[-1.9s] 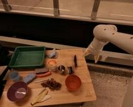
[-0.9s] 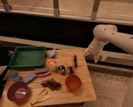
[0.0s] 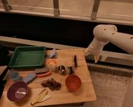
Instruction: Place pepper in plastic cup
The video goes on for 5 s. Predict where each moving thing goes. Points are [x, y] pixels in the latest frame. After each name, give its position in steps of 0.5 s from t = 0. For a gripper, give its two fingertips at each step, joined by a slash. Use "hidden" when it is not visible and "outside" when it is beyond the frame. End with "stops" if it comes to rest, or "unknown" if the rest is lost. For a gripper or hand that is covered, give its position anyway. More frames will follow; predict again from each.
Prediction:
robot's right gripper: [85, 57]/[97, 62] [82, 55]/[95, 60] [72, 55]/[85, 58] [59, 59]/[73, 59] [60, 59]/[73, 59] [54, 57]/[67, 56] [48, 60]/[60, 56] [46, 62]/[57, 56] [44, 64]/[55, 58] [42, 66]/[52, 60] [40, 68]/[50, 61]

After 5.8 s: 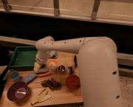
robot's right gripper: [37, 70]/[45, 63] [38, 73]/[45, 65] [38, 74]/[46, 66] [39, 74]/[46, 67] [42, 75]/[49, 67] [44, 75]/[52, 68] [43, 74]/[51, 67] [43, 76]/[50, 68] [43, 76]/[50, 69] [43, 77]/[50, 70] [44, 78]/[51, 71]

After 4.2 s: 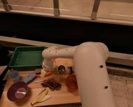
red chili pepper: [43, 75] [43, 75] [44, 75] [42, 76] [41, 73] [39, 71] [34, 67] [28, 64] [24, 63] [23, 64] [20, 64]
robot's right gripper: [43, 77]/[50, 69] [43, 78]/[50, 70] [45, 77]/[50, 72] [47, 75]/[48, 75] [47, 74]/[48, 74] [45, 71]/[45, 70] [41, 67]/[41, 66] [36, 64]/[36, 63] [32, 64]/[33, 63] [32, 64]/[33, 63] [29, 64]/[30, 63]

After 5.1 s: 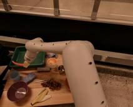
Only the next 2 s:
red chili pepper: [20, 65] [13, 69] [9, 73] [9, 75] [9, 74]
robot's right gripper: [28, 64]/[28, 63] [22, 67]/[22, 67] [18, 73]/[19, 68] [17, 77]/[19, 67] [18, 76]/[20, 66]

